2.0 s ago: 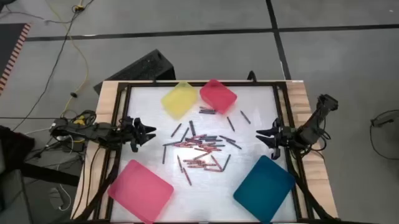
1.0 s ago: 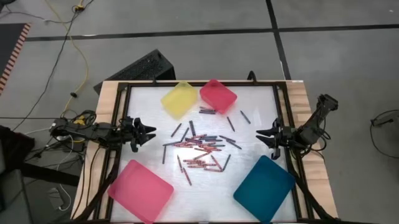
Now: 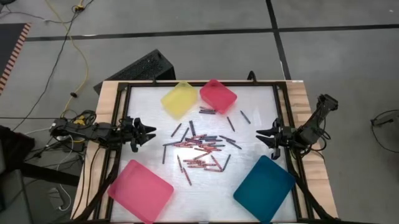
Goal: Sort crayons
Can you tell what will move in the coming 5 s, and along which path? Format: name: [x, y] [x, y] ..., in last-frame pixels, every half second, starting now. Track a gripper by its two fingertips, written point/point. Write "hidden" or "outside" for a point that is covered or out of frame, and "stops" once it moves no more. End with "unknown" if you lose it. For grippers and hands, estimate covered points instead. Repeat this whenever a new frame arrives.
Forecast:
robot's left gripper: [156, 130]/[156, 135] [156, 127]/[156, 132] [152, 118]/[153, 120] [152, 117]/[152, 119] [150, 114]/[149, 116] [151, 116]/[150, 118] [152, 119]/[150, 121] stops
robot's right gripper: [253, 137]/[253, 132] [253, 137]/[253, 132] [253, 137]/[253, 132] [265, 120]/[264, 117] [278, 106]/[277, 99] [258, 87]/[263, 83] [241, 93]/[245, 89] [259, 103]/[263, 101] [250, 116]/[253, 113] [246, 117]/[249, 115] [245, 124]/[248, 121]

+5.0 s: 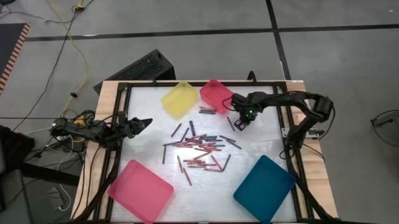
blue crayon: hidden hidden [241, 112] [244, 149] hidden hidden hidden [259, 180] stops
robot's right gripper: [245, 124]/[248, 121] [246, 123]/[247, 123] [243, 117]/[243, 117] [244, 151]/[244, 151] [268, 181]/[268, 181] [265, 184]/[267, 182] [256, 181]/[260, 175] [240, 153]/[243, 148] [237, 145]/[239, 140] [235, 148]/[238, 143] [237, 145]/[237, 145]

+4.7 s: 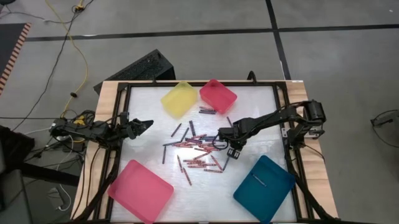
blue crayon: hidden hidden [241, 159] [249, 167] [259, 179] hidden [255, 184] stops
robot's right gripper: [237, 147]/[238, 144] [237, 144]/[237, 144] [238, 150]/[238, 150] [260, 184]/[260, 183] [265, 186]/[265, 185] [258, 185]/[259, 184] [257, 189]/[258, 187] [240, 170]/[240, 167] [230, 161]/[230, 158] [228, 164]/[227, 161] [228, 162]/[225, 156]

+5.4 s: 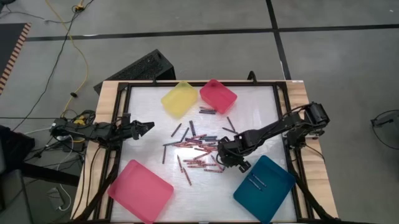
blue crayon: [259, 180] [259, 180] [260, 180] [263, 176] hidden [270, 168] stops
blue crayon: [226, 162] hidden hidden hidden hidden hidden hidden hidden hidden [247, 208] [247, 208]
red crayon: [216, 162] [216, 162] [212, 158] [209, 155] stops
red crayon: [202, 156] [202, 156] [198, 155] [194, 154] stops
robot's right gripper: [230, 163]/[226, 158] [229, 161]/[227, 157] [229, 159]/[229, 159] [226, 155]/[226, 154] [249, 183]/[249, 183] [259, 196]/[259, 196] [261, 192]/[262, 190] [253, 198]/[253, 193] [228, 180]/[228, 175] [216, 175]/[216, 170] [215, 174]/[215, 170]

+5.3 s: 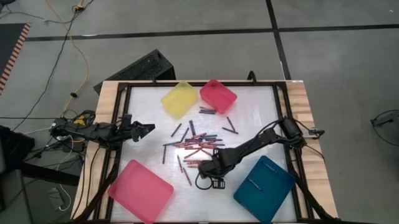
red crayon: hidden hidden [175, 162] [166, 163] [158, 167] [153, 175] [154, 181] [158, 185] [160, 187] stops
robot's left gripper: [155, 125]/[155, 127] [155, 126]/[155, 128] [155, 127]/[155, 129] [156, 131]/[156, 134] [156, 132]/[156, 135] [157, 137]/[155, 139] stops
robot's right gripper: [215, 173]/[215, 171] [214, 172]/[214, 172] [193, 167]/[193, 167] [165, 163]/[165, 163] [161, 168]/[161, 167] [152, 177]/[153, 176] [155, 184]/[155, 184] [161, 186]/[161, 185] [160, 187]/[160, 185] [172, 184]/[173, 181] [187, 180]/[188, 178]

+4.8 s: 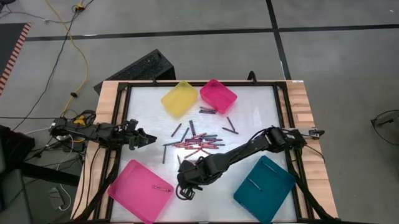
red crayon: hidden hidden hidden hidden hidden hidden [162, 173] [154, 181] [155, 185] [158, 194] [160, 203]
red crayon: [180, 164] [180, 164] [180, 164] [180, 164] [176, 163] [172, 162] stops
robot's right gripper: [187, 181]/[189, 179] [186, 175]/[187, 173] [185, 173]/[186, 171] [185, 175]/[186, 173] [186, 177]/[188, 175] [186, 176]/[186, 176] [168, 170]/[168, 170] [151, 181]/[151, 181] [156, 187]/[156, 186] [156, 187]/[157, 184] [159, 180]/[160, 176]

